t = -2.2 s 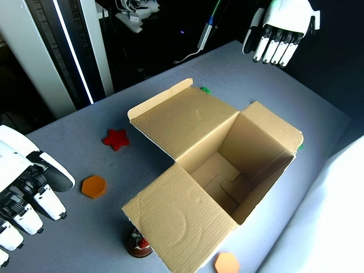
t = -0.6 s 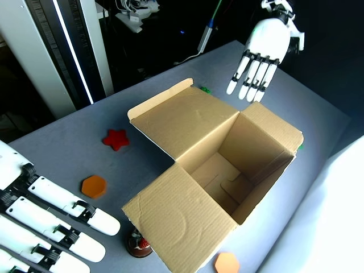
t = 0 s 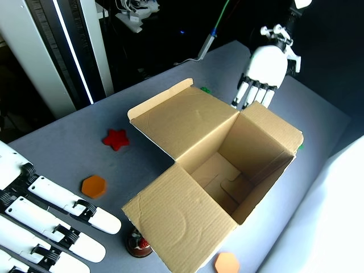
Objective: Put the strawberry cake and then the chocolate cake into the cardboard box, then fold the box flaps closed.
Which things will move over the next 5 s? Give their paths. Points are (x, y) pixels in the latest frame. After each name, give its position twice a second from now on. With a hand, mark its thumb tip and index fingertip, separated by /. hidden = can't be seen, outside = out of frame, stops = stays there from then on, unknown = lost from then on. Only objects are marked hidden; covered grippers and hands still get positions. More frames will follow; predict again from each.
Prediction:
strawberry cake: hidden hidden hidden hidden hidden hidden hidden hidden (279, 98) (289, 90) (287, 88)
right robot hand: (241, 94)/(230, 113) (246, 105)/(239, 122) (250, 115)/(246, 131) (255, 122)/(253, 137) (258, 125)/(256, 138) (259, 125)/(260, 136) (257, 118)/(257, 130) (261, 107)/(259, 121) (274, 93)/(272, 109) (285, 83)/(281, 104) (283, 80)/(277, 104)

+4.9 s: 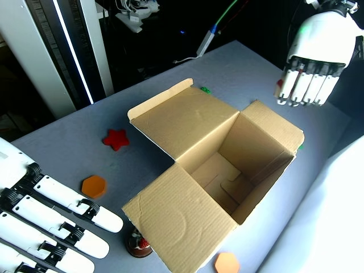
strawberry cake: (290, 86) (277, 92) (257, 113) (246, 132) (227, 158) (213, 172) (210, 171) stops
chocolate cake: (140, 242) (140, 242) (140, 242) (140, 242) (140, 242) (140, 242) (140, 242) hidden hidden hidden (110, 248)
left robot hand: (59, 195)/(122, 226) (59, 196)/(119, 226) (60, 196)/(120, 225) (67, 195)/(124, 221) (78, 198)/(127, 220) (88, 207)/(132, 237) (94, 215)/(138, 265) (126, 219)/(163, 261) (130, 223)/(159, 257) (121, 227)/(144, 262) (112, 231)/(129, 268)
right robot hand: (286, 78)/(280, 103) (273, 84)/(261, 110) (253, 104)/(235, 130) (240, 119)/(216, 153) (225, 119)/(204, 166) (228, 99)/(224, 151) (247, 81)/(258, 127) (255, 69)/(271, 110) (240, 64)/(252, 103) (235, 67)/(248, 105) (230, 70)/(244, 108)

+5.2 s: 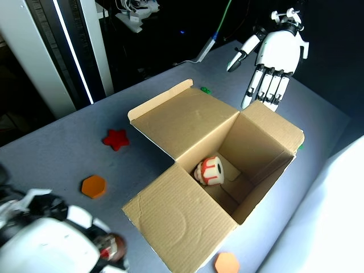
strawberry cake: (209, 171) (209, 171) (209, 171) (209, 171) (209, 171) (209, 171) hidden hidden (217, 169) stops
chocolate cake: (110, 248) hidden hidden hidden hidden hidden hidden (218, 196) stops
left robot hand: (108, 232)/(123, 270) (104, 268)/(120, 272) (162, 233)/(204, 245) (204, 193)/(250, 204) (218, 169)/(249, 167) (225, 147)/(257, 146) (219, 134)/(271, 146) (183, 160)/(228, 194) (130, 203)/(154, 269) (113, 204)/(139, 260) (126, 174)/(159, 232)
right robot hand: (228, 71)/(243, 109) (224, 71)/(238, 109) (224, 71)/(238, 109) (223, 72)/(237, 109) (221, 73)/(235, 109) (222, 77)/(236, 111) (226, 85)/(246, 112) (234, 88)/(262, 110) (234, 89)/(260, 116) (218, 94)/(231, 135) (222, 94)/(236, 135)

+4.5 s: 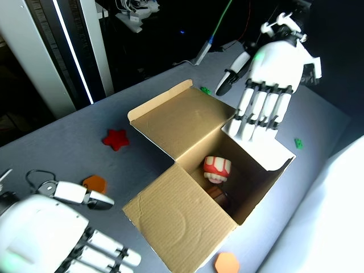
cardboard box: (209, 173) (211, 167) (213, 162) (213, 160) (213, 158) (213, 156) (212, 155) (218, 146) (237, 170) (234, 171) (232, 173)
left robot hand: (113, 204)/(139, 260) (126, 174)/(159, 232) (137, 147)/(176, 205) (142, 135)/(184, 181) (146, 123)/(192, 158) (120, 142)/(159, 198) (93, 160)/(126, 238) (94, 158)/(126, 242) (96, 158)/(129, 239) (97, 156)/(131, 235) (98, 155)/(133, 232)
right robot hand: (218, 94)/(231, 135) (222, 94)/(236, 135) (225, 93)/(240, 133) (224, 86)/(237, 123) (224, 80)/(234, 114) (201, 76)/(210, 100) (178, 72)/(187, 86) (180, 57)/(188, 69) (202, 75)/(206, 115) (212, 83)/(220, 125) (222, 92)/(233, 135)

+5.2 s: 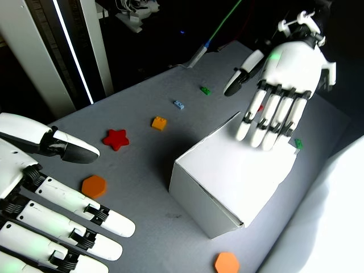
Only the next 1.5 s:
left robot hand: (99, 154)/(134, 230) (99, 155)/(132, 230) (98, 156)/(121, 222) (94, 167)/(96, 204)
right robot hand: (226, 95)/(239, 139) (227, 73)/(241, 111) (212, 59)/(221, 92) (206, 56)/(217, 80)

